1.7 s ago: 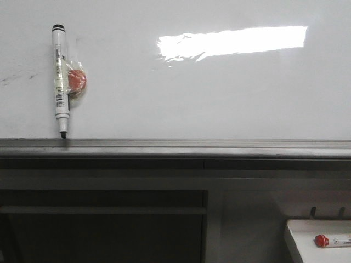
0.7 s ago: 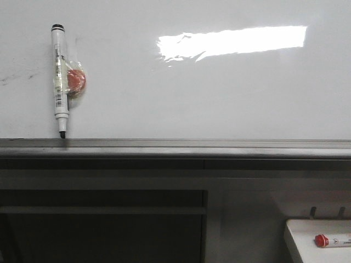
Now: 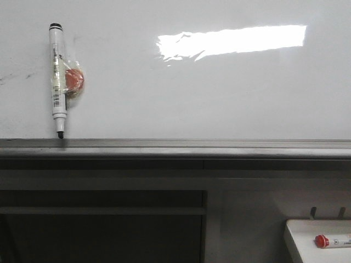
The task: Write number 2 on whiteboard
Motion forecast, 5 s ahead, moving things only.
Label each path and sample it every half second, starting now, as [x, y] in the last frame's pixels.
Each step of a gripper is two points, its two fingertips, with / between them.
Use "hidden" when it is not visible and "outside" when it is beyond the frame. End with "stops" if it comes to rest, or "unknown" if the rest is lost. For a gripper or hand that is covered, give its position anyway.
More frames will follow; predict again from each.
black-tipped white marker with taped red magnet: [62, 81] [62, 81] [62, 81] [62, 81] [61, 81] [91, 8] [58, 26] [60, 28] [60, 28] [60, 26] [79, 18]
left gripper: outside outside outside [73, 99]/[38, 108] [70, 112]/[53, 119] [91, 30]/[78, 31] [18, 81]/[26, 59] [21, 83]/[30, 60] [23, 81]/[31, 58] [25, 78]/[32, 56] outside
right gripper: outside outside outside outside outside outside outside outside [65, 12]/[110, 8] [66, 12]/[94, 12] outside

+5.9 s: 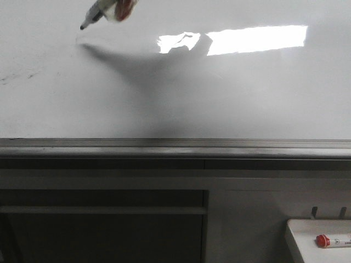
black-tipped white marker with taped red magnet: [111, 3] [138, 7] [164, 12] [175, 28] [126, 94] [207, 71] [283, 47] hidden hidden hidden hidden
right gripper: outside outside outside [184, 14]/[196, 16] [126, 79]/[140, 81] [214, 53]/[227, 58] [296, 29]/[310, 35] outside outside outside outside

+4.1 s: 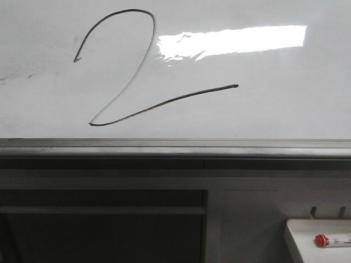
black-tipped white marker with taped red magnet: hidden hidden hidden hidden hidden hidden hidden hidden [24, 4] [42, 7] [34, 15]
left gripper: outside outside outside outside outside outside outside outside outside [54, 4]/[32, 7] [63, 18]/[23, 23]

